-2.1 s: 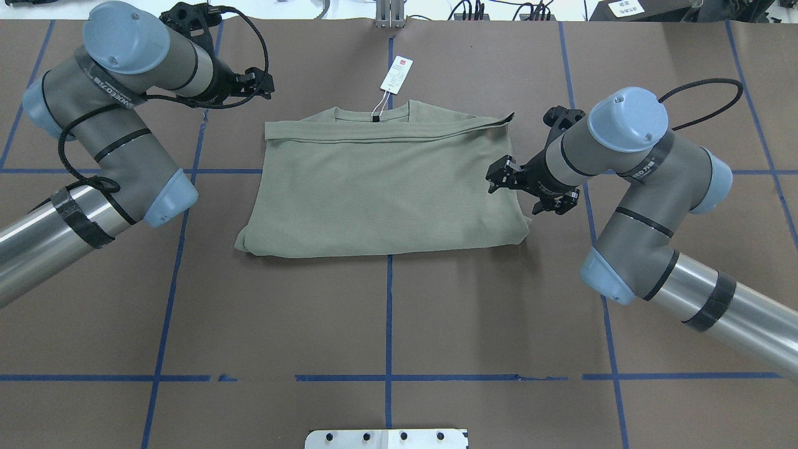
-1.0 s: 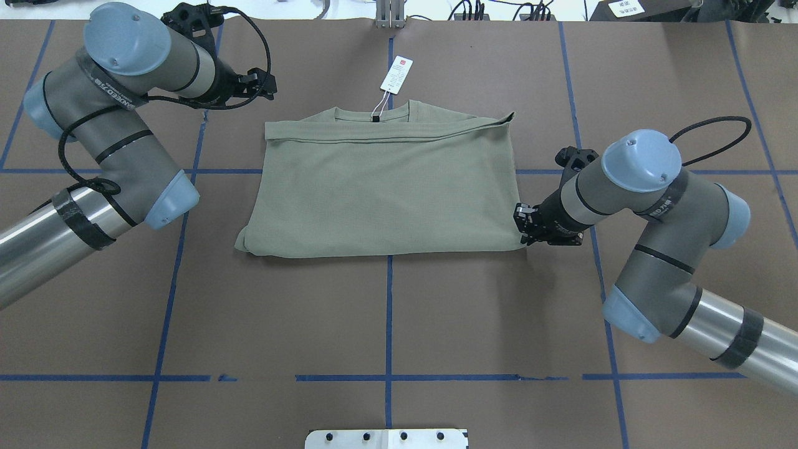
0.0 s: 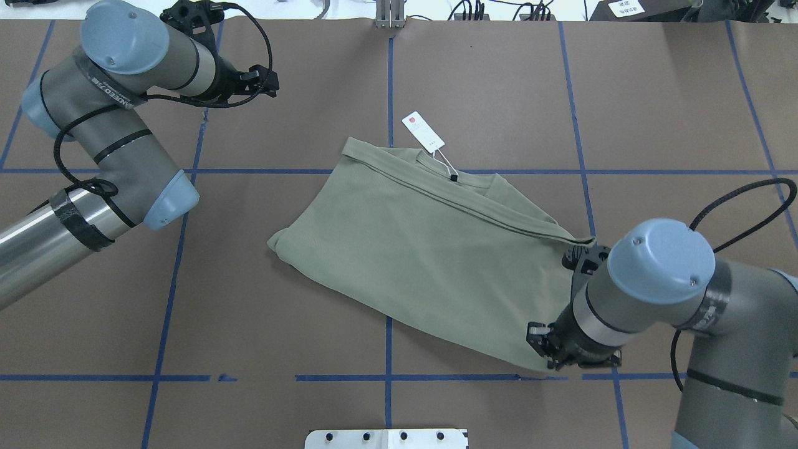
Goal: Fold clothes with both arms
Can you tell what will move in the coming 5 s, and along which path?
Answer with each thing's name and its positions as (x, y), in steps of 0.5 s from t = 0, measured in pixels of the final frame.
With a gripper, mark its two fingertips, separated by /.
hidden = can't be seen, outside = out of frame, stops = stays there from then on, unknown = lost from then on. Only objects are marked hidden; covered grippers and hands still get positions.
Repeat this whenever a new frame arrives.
olive green shirt with tag: (440, 254) (482, 313) (492, 323) (496, 327) (496, 327) (496, 327) (496, 327) (496, 327) (486, 314) (458, 284) (418, 242)
robot's left gripper: (229, 102)/(273, 93) (233, 103)/(277, 94) (242, 120)/(286, 111) (275, 192)/(318, 178) (313, 310)/(354, 284) (323, 343)/(362, 315) (332, 338)/(368, 312) (344, 326)/(353, 320) (336, 285)/(339, 283) (329, 201)/(332, 199) (313, 135)/(316, 134)
robot's right gripper: (551, 360)/(552, 361) (605, 446)/(606, 447) outside (568, 384)/(625, 409) (545, 289)/(601, 316) (523, 241)/(578, 266) (521, 236)/(576, 261) (524, 232)/(578, 257) (526, 229)/(580, 255) (525, 227)/(578, 252) (521, 224)/(574, 250)

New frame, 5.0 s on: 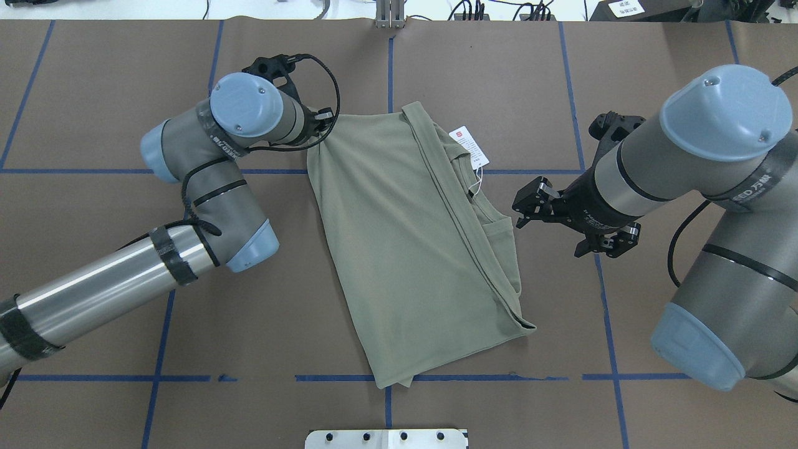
olive green shirt with tag: (418, 242) (413, 222) stops
robot's left gripper: (313, 135)/(316, 134) (341, 98)/(344, 97) (332, 89)/(354, 82) (296, 81)/(336, 73) (258, 110)/(302, 104) (252, 122)/(300, 116) (253, 124)/(301, 118) (256, 124)/(304, 117) stops
robot's right gripper: (521, 224)/(574, 250) (521, 224)/(574, 250) (518, 222)/(571, 247) (505, 213)/(558, 230) (478, 230)/(530, 235) (461, 268)/(510, 264) (463, 300)/(510, 291) (480, 298)/(527, 288) (522, 304)/(570, 294) (523, 281)/(572, 273) (475, 257)/(522, 248)

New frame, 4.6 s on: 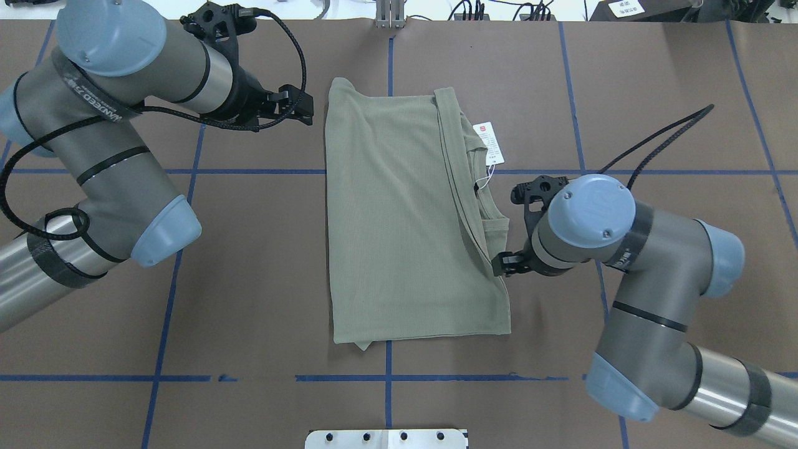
robot's left gripper: (260, 125)/(309, 119) (261, 118)/(311, 112) (265, 113)/(315, 107) (266, 113)/(316, 107) (269, 111)/(320, 105) (273, 108)/(324, 102) (275, 107)/(326, 101) (271, 104)/(322, 98) stops
robot's right gripper: (512, 274)/(560, 266) (471, 256)/(518, 246) (462, 252)/(507, 241) (467, 245)/(510, 234) (478, 237)/(521, 225) (494, 225)/(537, 213) (492, 208)/(535, 197) (458, 180)/(500, 169) (457, 163)/(498, 152) (465, 162)/(506, 150) (476, 157)/(517, 145)

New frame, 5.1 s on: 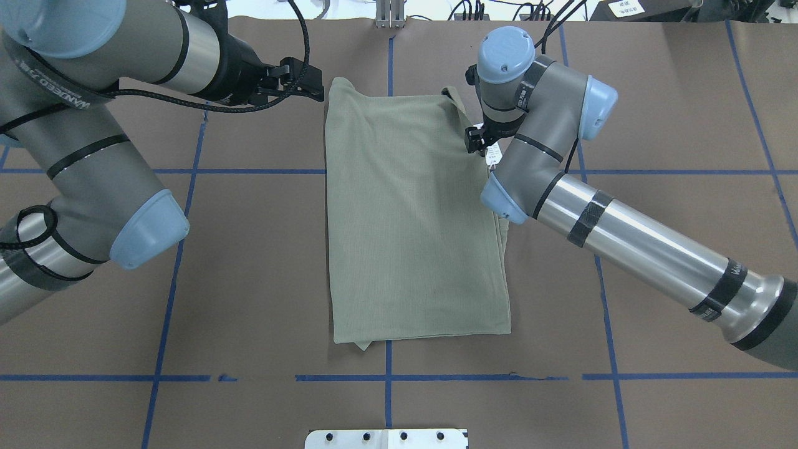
robot's left gripper: (269, 100)/(320, 94) (269, 100)/(320, 94) (286, 138)/(335, 129) (315, 237)/(360, 218) (326, 315)/(369, 291) (327, 347)/(370, 323) (332, 341)/(370, 319) (333, 330)/(365, 311) (341, 324)/(358, 315) (349, 322)/(351, 320) (351, 323)/(353, 322)
robot's right gripper: (484, 154)/(524, 141) (495, 140)/(536, 126) (486, 141)/(529, 130) (516, 173)/(562, 166) (527, 187)/(574, 183) (525, 190)/(572, 186) (524, 191)/(572, 187) (524, 192)/(571, 189) (523, 194)/(570, 190) (518, 198)/(566, 196) (483, 242)/(531, 252)

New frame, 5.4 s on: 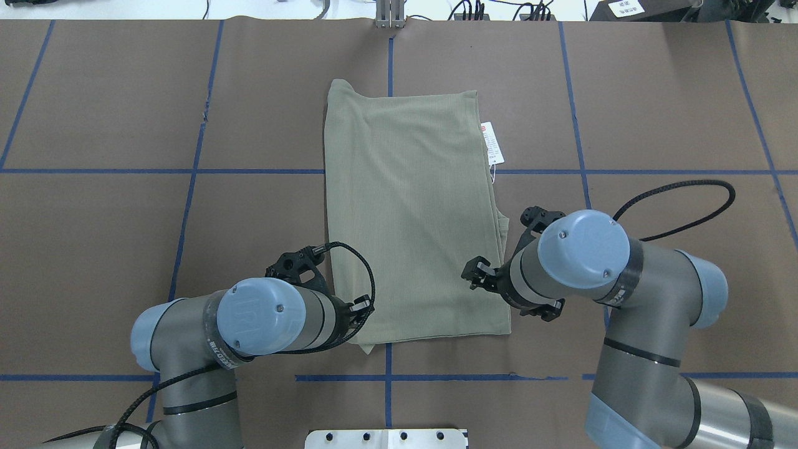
olive green shirt with tag: (413, 217) (413, 217) (413, 217) (413, 217) (413, 217) (412, 217) (411, 218) (410, 221) (401, 250) (396, 264) (399, 238)
robot's left gripper: (353, 323)/(355, 322) (354, 323)/(356, 321) (355, 322)/(357, 321) (356, 322)/(359, 321) (358, 322)/(360, 320) (357, 322)/(360, 321) (358, 322)/(360, 321) (352, 323)/(355, 322) (338, 345)/(341, 344) (334, 360)/(337, 359) (325, 286)/(328, 285)
robot's right gripper: (475, 285)/(521, 308) (484, 302)/(527, 328) (473, 303)/(515, 329) (475, 304)/(517, 329) (476, 303)/(516, 328) (487, 311)/(501, 320) (490, 308)/(492, 309) (483, 306)/(485, 307) (476, 341)/(478, 342) (475, 354)/(477, 355) (474, 267)/(476, 268)

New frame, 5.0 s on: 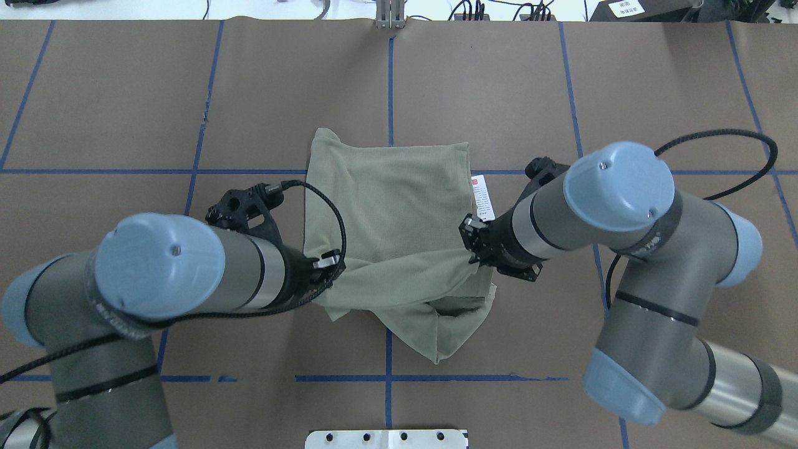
olive green shirt with tag: (399, 238) (397, 221) (391, 203) (388, 199) (387, 197) (387, 197) (387, 197) (387, 197) (387, 197) (389, 194) (396, 190)
robot's left gripper: (325, 285)/(328, 284) (332, 200)/(334, 199) (329, 146)/(332, 144) (295, 106)/(323, 92) (262, 92)/(303, 76) (189, 73)/(232, 62) (167, 70)/(210, 60) (164, 73)/(207, 63) (165, 73)/(208, 63) (168, 70)/(211, 60) (172, 67)/(215, 56)
robot's right gripper: (474, 266)/(476, 267) (467, 189)/(468, 191) (456, 154)/(458, 156) (454, 123)/(474, 141) (435, 114)/(469, 144) (392, 192)/(436, 208) (382, 249)/(427, 250) (394, 253)/(418, 251) (413, 244)/(414, 244) (455, 179)/(457, 179) (478, 144)/(492, 141)

